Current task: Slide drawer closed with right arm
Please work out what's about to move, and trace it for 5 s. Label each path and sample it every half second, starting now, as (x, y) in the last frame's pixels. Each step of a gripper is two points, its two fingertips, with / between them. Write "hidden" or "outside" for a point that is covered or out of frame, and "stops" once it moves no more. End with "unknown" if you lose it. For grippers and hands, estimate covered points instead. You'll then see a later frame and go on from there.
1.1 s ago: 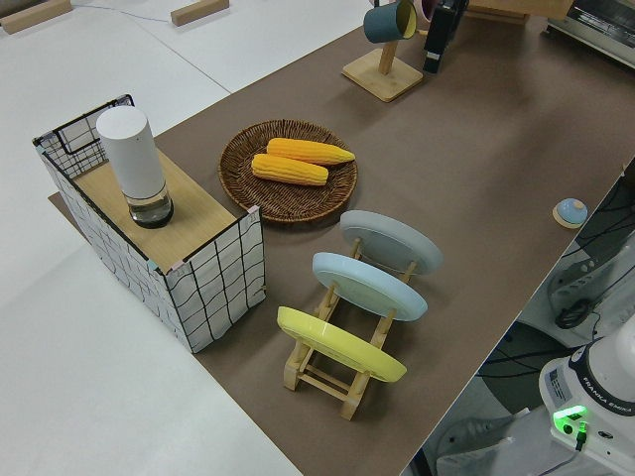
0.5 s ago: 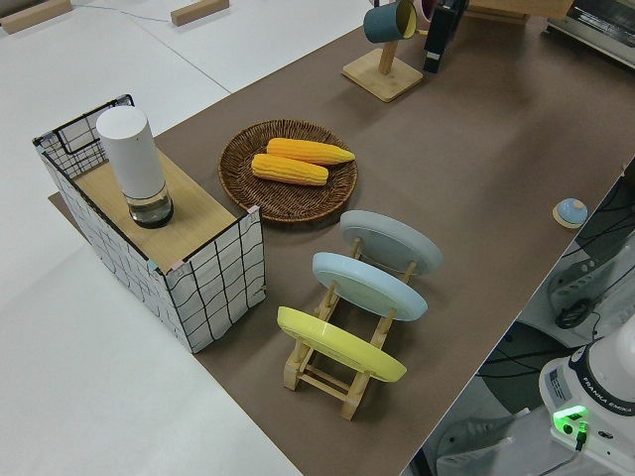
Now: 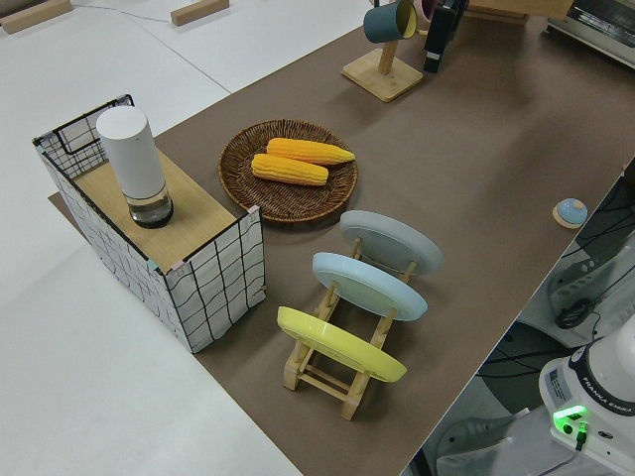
wooden drawer: (522, 4) (522, 4) (522, 4) (522, 4) (521, 4) (517, 4) (503, 2) (489, 0) hidden hidden hidden
right gripper: outside outside outside (549, 3)/(552, 1) (535, 7)/(538, 4) (524, 10)/(527, 7) outside outside outside outside outside

